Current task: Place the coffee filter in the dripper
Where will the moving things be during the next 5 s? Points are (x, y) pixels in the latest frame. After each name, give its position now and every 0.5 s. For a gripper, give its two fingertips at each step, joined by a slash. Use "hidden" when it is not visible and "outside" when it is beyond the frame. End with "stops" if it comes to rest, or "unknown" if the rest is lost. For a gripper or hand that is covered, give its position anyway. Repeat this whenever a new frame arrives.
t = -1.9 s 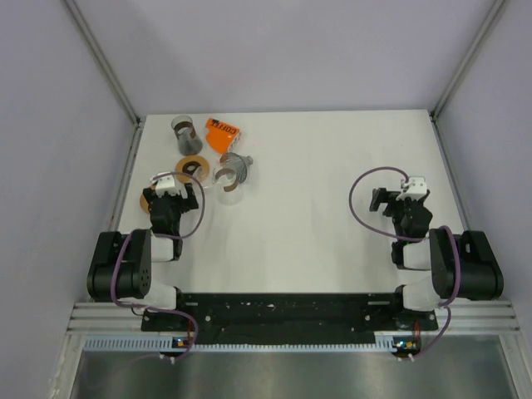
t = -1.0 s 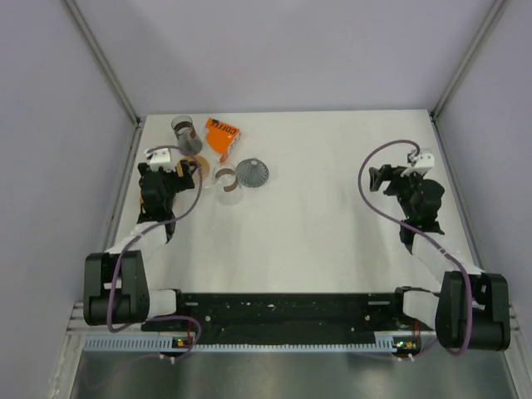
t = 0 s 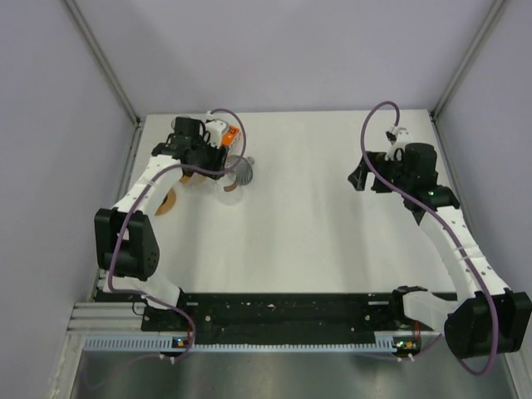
clear glass carafe with brown band: (228, 185) (230, 190) (261, 204) (290, 214) (296, 215) stops
robot's left gripper: (210, 168)/(224, 174) (220, 174)/(220, 175) (251, 186)/(251, 186) (291, 201)/(291, 201) (290, 191)/(298, 201) (218, 146)/(236, 156) (135, 185)/(147, 184) (143, 190)/(152, 189) (147, 195)/(155, 194) (148, 200)/(154, 199) (149, 198)/(149, 198)

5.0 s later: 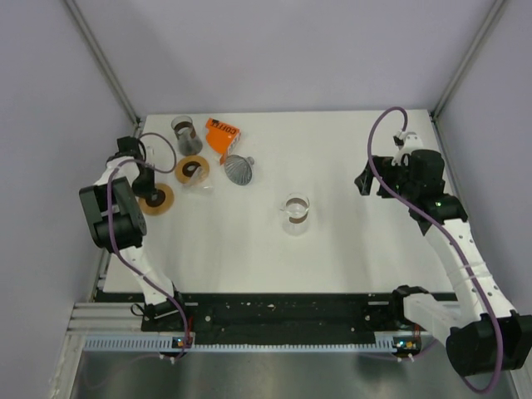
wooden ring holder: (155, 199) (150, 175) (193, 156) (200, 159) (220, 160) (254, 165) (268, 164) (269, 165) (272, 173) (272, 178) (271, 179)
grey ribbed dripper: (239, 170) (236, 168) (241, 170) (250, 173) (247, 172) (240, 169) (238, 169) (243, 171) (246, 172) (248, 172) (243, 171)
robot's left gripper: (149, 198)/(149, 198) (144, 175)/(144, 175) (188, 153)/(188, 153) (196, 161)/(196, 161) (193, 160)/(202, 162) (199, 152)/(216, 151) (241, 164)/(251, 159) (254, 164)/(255, 163) (259, 170)/(260, 169) stops
robot's right gripper: (356, 180)/(384, 179) (351, 178)/(377, 177) (241, 183)/(263, 168) (202, 165)/(215, 159) (221, 159)/(223, 158) (274, 177)/(274, 175) (271, 171)/(271, 170) (271, 177)/(271, 175) (271, 168)/(290, 135) (272, 170)/(294, 156) (273, 173)/(287, 163)

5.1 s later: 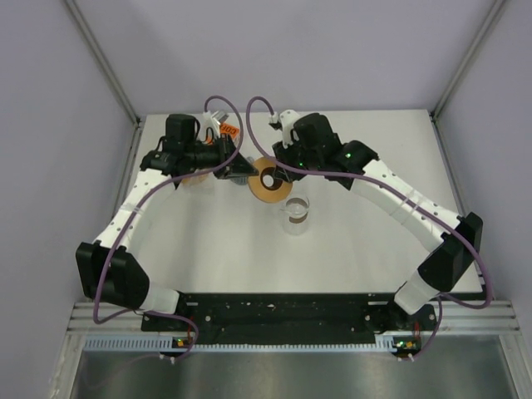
wooden ring holder: (270, 180) (291, 185) (293, 201) stops
clear glass dripper: (199, 180) (199, 180) (199, 180) (199, 180) (199, 180) (199, 180) (197, 182) (230, 176) (262, 172) (280, 178) (293, 188)
robot's left gripper: (257, 173)/(258, 172) (240, 162)/(254, 161) (228, 163)/(244, 164) (227, 162)/(242, 163) (190, 160)/(209, 160) (186, 170)/(202, 173) (184, 174)/(184, 174) (204, 143)/(204, 143) (256, 164)/(256, 164) (277, 171)/(277, 171) (285, 182)/(285, 182)
robot's right gripper: (278, 172)/(284, 168) (299, 178)/(306, 174) (302, 196)/(310, 192) (294, 200)/(315, 188) (302, 178)/(330, 165) (310, 184)/(338, 171) (311, 184)/(339, 172) (297, 167)/(323, 158) (265, 159)/(286, 150) (296, 171)/(297, 171) (304, 182)/(305, 182)

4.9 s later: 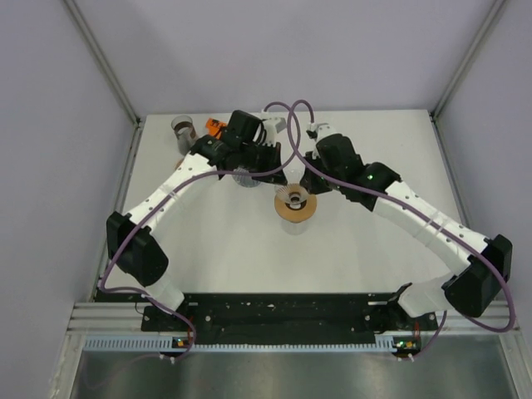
clear glass carafe with brown band: (296, 214) (296, 214) (296, 210) (296, 206) (296, 201) (292, 203) (289, 207) stops
wooden ring holder: (296, 202) (296, 202) (296, 197) (296, 192) (296, 188) (293, 189) (289, 194) stops
grey ribbed dripper: (248, 173) (242, 171) (240, 170) (239, 170) (243, 171) (248, 173) (248, 173) (243, 171) stops
robot's left gripper: (285, 182)/(285, 182) (286, 182)/(286, 182) (287, 185)/(287, 185) (287, 181)/(287, 181) (289, 178)/(289, 178) (283, 177)/(288, 178) (273, 176)/(285, 178) (259, 161)/(272, 163) (208, 136)/(223, 131) (207, 155)/(221, 149) (217, 151)/(225, 146)
robot's right gripper: (304, 182)/(306, 181) (306, 181)/(307, 181) (306, 185)/(307, 185) (304, 180)/(305, 180) (304, 177)/(305, 176) (301, 176)/(302, 176) (297, 185)/(302, 183) (293, 189)/(306, 185) (290, 185)/(308, 179) (299, 184)/(318, 177) (302, 185)/(322, 179)

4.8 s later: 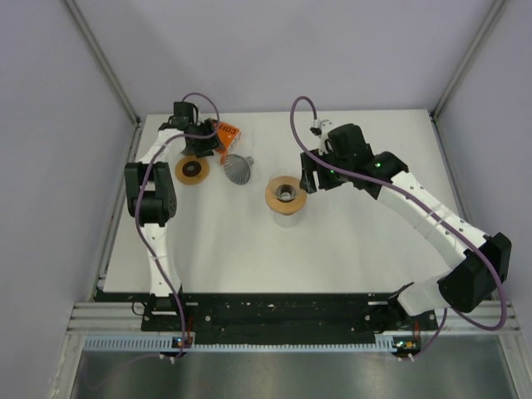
orange coffee filter pack: (222, 138) (229, 130) (219, 129) (213, 147) (208, 165) (211, 201) (213, 216) stops
white paper coffee filter: hidden hidden (214, 131) (210, 146) (205, 163) (207, 199) (208, 215) stops
robot's left gripper: (213, 154)/(224, 148) (224, 147)/(225, 146) (220, 144)/(220, 144) (205, 132)/(205, 132) (196, 176)/(196, 176) (198, 227)/(198, 227) (201, 235)/(208, 245) (202, 215)/(208, 221) (197, 205)/(202, 209) (199, 206)/(204, 209) (202, 208)/(208, 212)
robot's right gripper: (301, 185)/(321, 178) (304, 188)/(323, 181) (305, 190)/(324, 183) (307, 186)/(327, 179) (304, 160)/(325, 150) (291, 166)/(310, 153) (293, 171)/(312, 159) (295, 176)/(314, 164) (297, 180)/(317, 167) stops

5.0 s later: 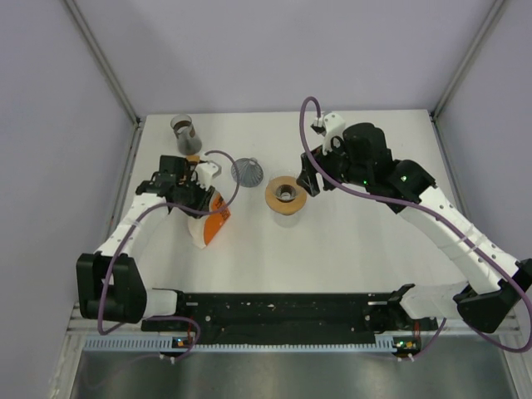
white paper coffee filter: (205, 217) (205, 215) (204, 213) (204, 208) (204, 204) (203, 191) (204, 177) (206, 179) (208, 180) (227, 175) (271, 172)
robot's left gripper: (202, 208)/(208, 212) (207, 191)/(212, 195) (209, 194)/(213, 196) (206, 198)/(211, 201) (204, 201)/(204, 201) (188, 177)/(188, 177) (194, 165)/(194, 165) (199, 166)/(199, 166) (203, 166)/(203, 166) (197, 165)/(206, 164) (217, 155)/(232, 155)
robot's right gripper: (298, 180)/(317, 167) (299, 184)/(319, 170) (300, 183)/(320, 170) (301, 187)/(321, 173) (302, 188)/(322, 174) (299, 178)/(320, 165) (203, 185)/(226, 166) (201, 178)/(216, 167) (212, 170)/(221, 164) (225, 161)/(226, 160) (286, 161)/(286, 161)

